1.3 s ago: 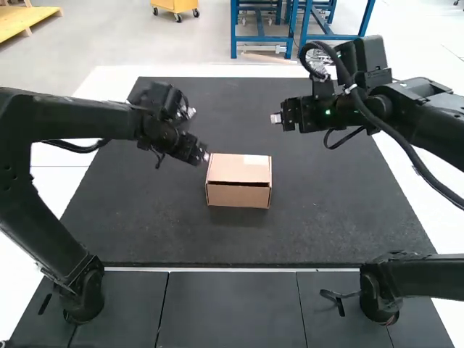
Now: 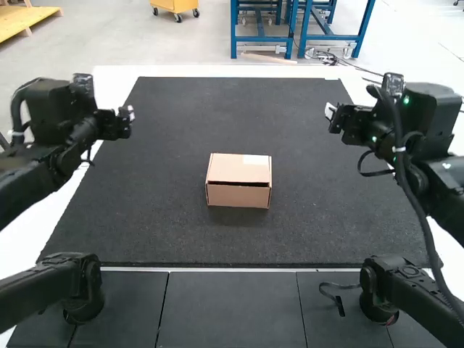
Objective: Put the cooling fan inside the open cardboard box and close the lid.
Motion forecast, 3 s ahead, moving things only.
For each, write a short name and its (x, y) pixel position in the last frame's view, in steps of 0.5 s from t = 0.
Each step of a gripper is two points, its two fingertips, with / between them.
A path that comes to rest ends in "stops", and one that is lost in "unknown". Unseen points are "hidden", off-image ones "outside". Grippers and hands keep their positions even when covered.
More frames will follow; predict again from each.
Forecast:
left gripper: (93, 104)/(131, 108) (91, 110)/(131, 115) (90, 116)/(131, 121) (98, 126)/(138, 134) (110, 149)/(146, 157) (111, 154)/(146, 163) (109, 154)/(146, 162)
right gripper: (328, 105)/(364, 110) (338, 123)/(373, 130) (348, 141)/(382, 149) (349, 150)/(386, 156) (355, 144)/(394, 148) (354, 153)/(394, 156) (345, 163)/(384, 164)

